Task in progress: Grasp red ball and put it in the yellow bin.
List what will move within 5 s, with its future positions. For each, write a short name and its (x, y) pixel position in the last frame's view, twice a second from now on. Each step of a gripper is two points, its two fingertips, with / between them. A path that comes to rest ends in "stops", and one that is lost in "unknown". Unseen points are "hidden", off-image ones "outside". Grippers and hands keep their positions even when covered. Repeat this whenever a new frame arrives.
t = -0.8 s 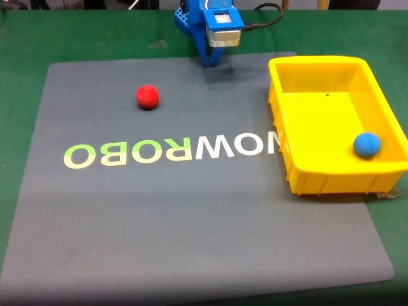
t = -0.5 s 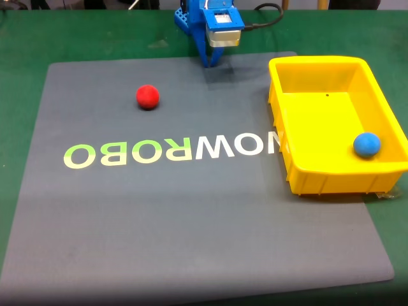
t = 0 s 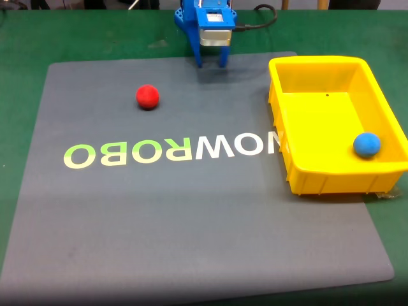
red ball: (147, 97) (147, 97) (147, 97) (147, 97) (147, 97) (145, 96) (143, 95) (201, 85) (292, 71) (335, 68) (340, 125)
blue gripper: (200, 67)/(222, 67) (169, 55)/(205, 60) (144, 61)/(185, 69) (129, 79)/(169, 88) (127, 93)/(166, 101) (131, 101)/(160, 107) (132, 102)/(156, 107) (189, 95)/(215, 96) (281, 85)/(306, 76) (325, 81)/(350, 70) (322, 83)/(360, 67)

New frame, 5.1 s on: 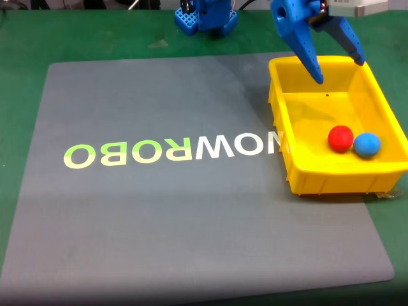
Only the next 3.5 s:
red ball: (340, 138) (354, 126) (358, 128) stops
blue gripper: (321, 84)/(361, 65) (251, 61)/(258, 59) (212, 73)/(218, 71) (207, 70)/(213, 69) (203, 68)/(210, 67) stops

